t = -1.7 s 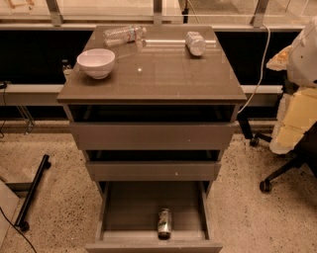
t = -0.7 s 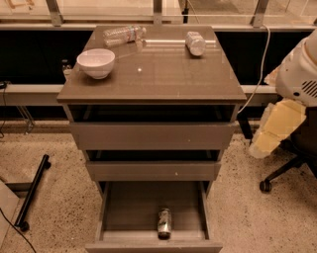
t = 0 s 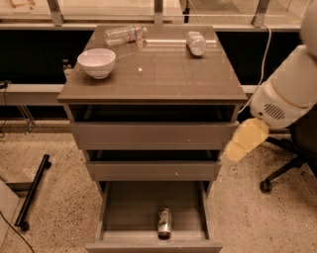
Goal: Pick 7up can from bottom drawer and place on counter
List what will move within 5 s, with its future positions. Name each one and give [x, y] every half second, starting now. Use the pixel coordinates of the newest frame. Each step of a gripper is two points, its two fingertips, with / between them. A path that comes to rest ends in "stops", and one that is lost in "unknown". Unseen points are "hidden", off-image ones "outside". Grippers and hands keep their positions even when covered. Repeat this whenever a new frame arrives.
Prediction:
robot gripper: [226, 162]/[254, 107] [220, 169]/[247, 122] [211, 177]/[240, 137] [201, 186]/[231, 152] [191, 194]/[223, 168] [187, 198]/[219, 177] [182, 202]/[215, 187] [178, 204]/[212, 195] [174, 205]/[212, 202] [170, 205]/[211, 208] [167, 208]/[209, 216]

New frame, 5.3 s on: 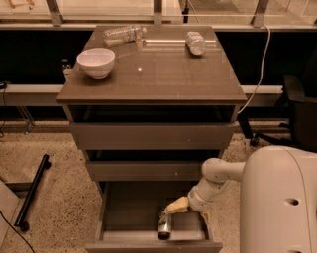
robot gripper: [166, 211]/[207, 221] [165, 210]/[205, 222] [159, 207]/[197, 221] [154, 204]/[189, 219] [149, 202]/[183, 220] [146, 202]/[178, 222] [146, 203]/[176, 224] [150, 210]/[172, 225] [155, 216]/[169, 225] [156, 218]/[169, 228] [159, 220]/[171, 230]

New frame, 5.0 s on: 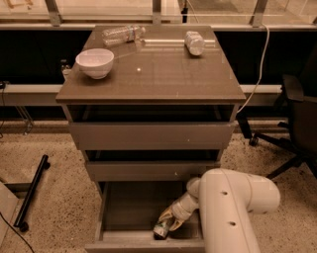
7up can: [164, 225] [166, 216] [160, 202] [162, 198] stops
robot gripper: [159, 220]/[171, 230] [171, 221]/[176, 225] [181, 220]/[184, 223] [183, 221]/[186, 224] [177, 218]/[186, 226] [168, 213]/[184, 224] [159, 206]/[176, 214] [151, 203]/[169, 210] [145, 200]/[165, 206] [144, 191]/[165, 201] [143, 189]/[165, 200]

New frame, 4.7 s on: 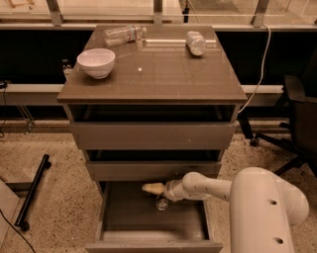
robot gripper: [143, 188]/[165, 199] [142, 189]/[165, 201] [142, 191]/[164, 203] [142, 191]/[164, 204] [145, 189]/[165, 203] [146, 192]/[163, 204] [147, 195]/[161, 205] [151, 198]/[158, 204] [151, 199]/[158, 204] [154, 199]/[160, 204] [160, 199]/[164, 205]

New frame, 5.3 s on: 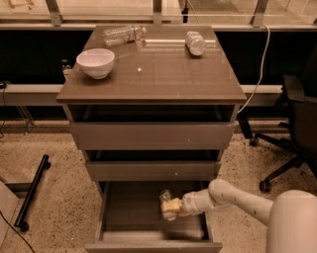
7up can: [168, 205] [171, 221] [177, 225] [188, 210] [200, 187] [211, 155] [218, 112] [221, 102] [218, 96] [208, 76] [194, 64]
robot gripper: [163, 207]/[169, 212] [168, 224]/[176, 228] [176, 231]/[183, 231] [186, 219]/[192, 214] [196, 199]/[203, 190] [205, 168]/[213, 157] [212, 126]/[221, 114] [213, 117]/[223, 105] [211, 110]/[220, 99] [200, 90]/[209, 80] [186, 77]/[196, 69]

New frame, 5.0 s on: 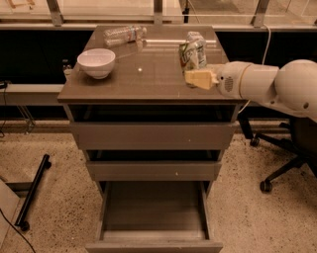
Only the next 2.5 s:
7up can: [194, 64] [191, 64] [188, 64] [186, 64] [192, 61] [198, 56]
robot gripper: [186, 77]/[196, 69] [183, 76]/[192, 69] [180, 75]/[189, 69] [177, 75]/[187, 70] [171, 77]/[186, 70] [166, 79]/[186, 69]

